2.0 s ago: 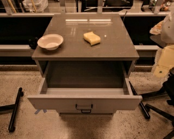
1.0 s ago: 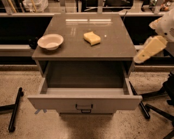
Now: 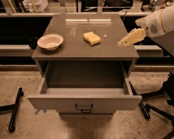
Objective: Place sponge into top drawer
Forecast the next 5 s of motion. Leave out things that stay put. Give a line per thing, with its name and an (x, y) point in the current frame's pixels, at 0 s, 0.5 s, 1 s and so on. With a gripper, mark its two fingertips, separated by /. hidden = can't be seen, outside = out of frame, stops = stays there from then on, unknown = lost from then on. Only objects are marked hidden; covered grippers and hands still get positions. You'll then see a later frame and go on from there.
robot gripper: (119, 45)/(121, 42) (119, 45)/(121, 42) (119, 45)/(120, 42) (116, 43)/(118, 40) (110, 42)/(113, 39) (105, 40)/(107, 37) (100, 40)/(103, 37) (96, 42)/(99, 38) (93, 43)/(97, 38) (92, 44)/(97, 38) (92, 42)/(95, 38)

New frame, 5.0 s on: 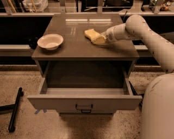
yellow sponge: (92, 35) (96, 33) (99, 30) (98, 31) (97, 33) (95, 51) (94, 58) (93, 64) (91, 69) (90, 71) (90, 73)
robot gripper: (92, 42)/(95, 38) (97, 40)/(100, 35) (102, 37)/(104, 33) (102, 38)/(104, 33) (101, 40)/(103, 34) (104, 57)/(103, 48) (104, 64)/(103, 54) (102, 68)/(101, 59) (100, 73)/(99, 64) (98, 75)/(97, 67) (97, 77)/(97, 69)

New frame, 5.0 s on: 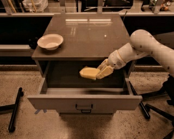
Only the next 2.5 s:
yellow sponge: (90, 73) (91, 75) (93, 77) (94, 78) (96, 80) (98, 83)
robot gripper: (97, 77)/(97, 69) (98, 79)/(99, 72) (99, 81)/(100, 75) (99, 82)/(100, 75) (100, 86)/(103, 72) (101, 90)/(106, 69)

